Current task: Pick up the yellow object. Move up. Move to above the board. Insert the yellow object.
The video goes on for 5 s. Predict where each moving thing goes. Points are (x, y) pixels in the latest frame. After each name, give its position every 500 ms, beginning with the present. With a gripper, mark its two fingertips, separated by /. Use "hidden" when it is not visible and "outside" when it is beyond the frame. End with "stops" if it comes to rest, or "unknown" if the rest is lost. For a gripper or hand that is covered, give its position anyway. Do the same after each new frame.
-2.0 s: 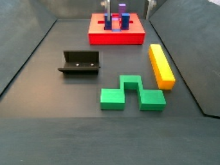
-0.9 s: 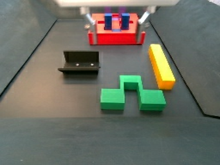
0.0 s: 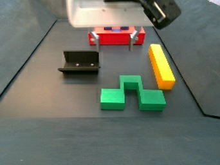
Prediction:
yellow bar: (161, 65) (161, 65) (161, 65) (161, 65) (161, 65) (159, 66) (158, 66) (159, 67) (159, 67) (161, 62) (170, 40)
gripper: (99, 50)/(128, 50) (116, 49)/(143, 50) (133, 49)/(158, 51) (141, 55)/(166, 57) (143, 59)/(167, 60) (143, 64)/(166, 64) (150, 64)/(160, 64) (150, 64)/(160, 64) (151, 65)/(162, 65) (151, 61)/(162, 61) (157, 37)/(170, 37)

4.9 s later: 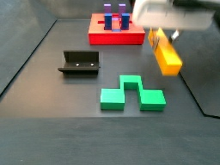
yellow bar: (164, 50) (192, 2) hidden hidden hidden hidden hidden hidden (108, 0) (117, 3) (116, 5)
gripper: (154, 48)/(166, 49) outside outside outside outside outside outside outside outside outside (111, 2)/(119, 2)

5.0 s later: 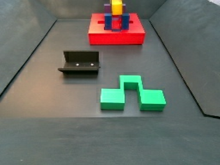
yellow bar: (116, 5) (117, 7) (116, 8) (117, 9) (116, 9) (116, 11) (116, 13) (116, 14) (116, 15) (115, 19) (115, 20)
gripper: (111, 2)/(119, 2) (111, 5)/(120, 5) (110, 6)/(118, 5) (111, 7)/(119, 6) (111, 8)/(119, 7) (111, 9)/(120, 9) (110, 13)/(119, 12) (111, 14)/(119, 13) (111, 14)/(119, 13) (110, 19)/(118, 19) (110, 20)/(118, 19)

